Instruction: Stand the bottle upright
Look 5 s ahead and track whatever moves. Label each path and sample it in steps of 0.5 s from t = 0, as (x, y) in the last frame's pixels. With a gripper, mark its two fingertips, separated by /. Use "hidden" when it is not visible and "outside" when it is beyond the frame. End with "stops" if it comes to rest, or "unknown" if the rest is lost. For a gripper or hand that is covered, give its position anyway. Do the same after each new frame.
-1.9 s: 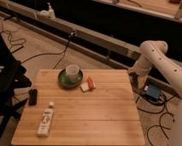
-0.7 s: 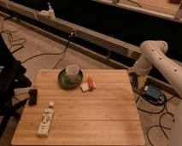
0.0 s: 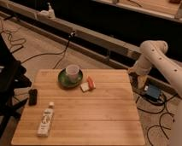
robot's right gripper: (130, 76)/(142, 89) (126, 76)/(138, 89) (103, 77)/(117, 88) (80, 86)/(98, 94) (83, 87)/(101, 94) (77, 87)/(95, 92) (63, 87)/(81, 90) (51, 94)/(69, 93) (50, 94)/(68, 94) (40, 97)/(59, 99) (43, 104)/(62, 105)

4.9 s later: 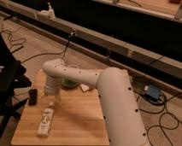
clear plastic bottle with white label: (46, 120) (46, 120) (46, 120) (46, 120) (47, 118) (49, 114) (50, 110) (54, 98) (55, 95) (57, 93) (70, 86)
robot's right gripper: (42, 103)/(61, 104) (45, 104)/(63, 105) (45, 103)/(63, 105) (44, 104)/(62, 105) (45, 107)/(59, 107) (51, 107)/(53, 107) (54, 101)/(55, 101) (61, 87)/(62, 87) (61, 83)/(62, 83) (62, 82)/(63, 82) (72, 75)/(73, 75)

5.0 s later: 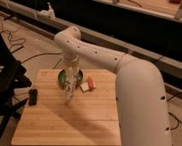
clear plastic bottle with white label: (70, 86) (76, 76) (76, 70) (77, 66) (100, 65) (104, 63) (106, 62) (108, 61) (108, 61) (106, 63) (104, 65)
robot's right gripper: (72, 75)/(73, 75) (81, 68)/(82, 68) (83, 55)/(85, 55) (83, 55)/(85, 55) (102, 55)/(103, 55) (109, 54)/(110, 55) (108, 53)/(109, 53) (113, 53)/(114, 53) (114, 53)/(115, 54) (110, 53)/(111, 54) (107, 56)/(108, 56)

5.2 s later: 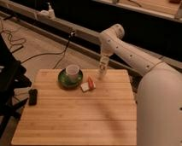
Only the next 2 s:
robot's right gripper: (107, 56)/(108, 56) (109, 57)/(110, 57) (107, 59)/(111, 59) (102, 58)/(115, 59) (100, 57)/(116, 59)

